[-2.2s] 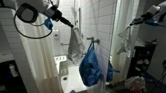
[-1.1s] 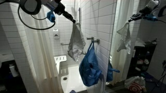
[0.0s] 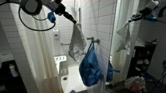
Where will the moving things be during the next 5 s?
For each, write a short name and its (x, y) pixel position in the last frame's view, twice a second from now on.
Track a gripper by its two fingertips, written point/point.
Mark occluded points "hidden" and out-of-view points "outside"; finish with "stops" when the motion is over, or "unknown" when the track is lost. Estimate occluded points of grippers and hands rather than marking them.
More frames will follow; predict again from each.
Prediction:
white towel: (77, 43) (85, 42) (88, 39) (91, 36) (93, 33) (94, 30) (92, 30) (90, 29) (89, 29) (90, 29) (93, 28)
gripper: (76, 23)/(76, 23) (83, 21)/(82, 21) (89, 19)/(89, 19) (89, 16)/(89, 16) (94, 13)/(94, 13) (93, 11)/(93, 11) (91, 11)/(91, 11) (90, 10)/(90, 10) (87, 11)/(87, 11) (89, 10)/(89, 11) (92, 9)/(92, 9)

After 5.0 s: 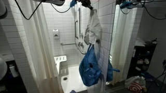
white towel: (93, 28) (93, 28) (93, 28) (93, 28) (93, 28) (93, 28) (92, 28) (89, 25) (88, 23) (87, 21) (86, 22)
gripper: (92, 9)/(92, 9) (92, 9)/(92, 9) (92, 9)/(92, 9) (92, 9)/(92, 9) (92, 9)/(92, 9) (92, 10)/(92, 10) (90, 10)/(90, 10) (88, 8)/(88, 8) (88, 5)/(87, 5) (85, 4)/(85, 4) (85, 5)/(85, 5)

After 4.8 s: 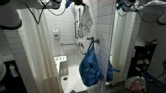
white towel: (85, 22) (88, 23) (89, 25) (89, 28) (89, 30) (89, 31) (89, 31) (89, 32) (89, 33) stops
gripper: (85, 5)/(85, 5) (86, 5)/(86, 6) (88, 8)/(88, 8) (89, 11)/(89, 11) (89, 14)/(89, 14) (88, 16)/(88, 16) (88, 17)/(88, 17) (88, 18)/(88, 18) (88, 20)/(88, 20) stops

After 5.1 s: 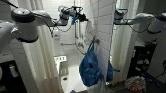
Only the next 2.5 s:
white towel: (89, 33) (89, 35) (88, 38) stops

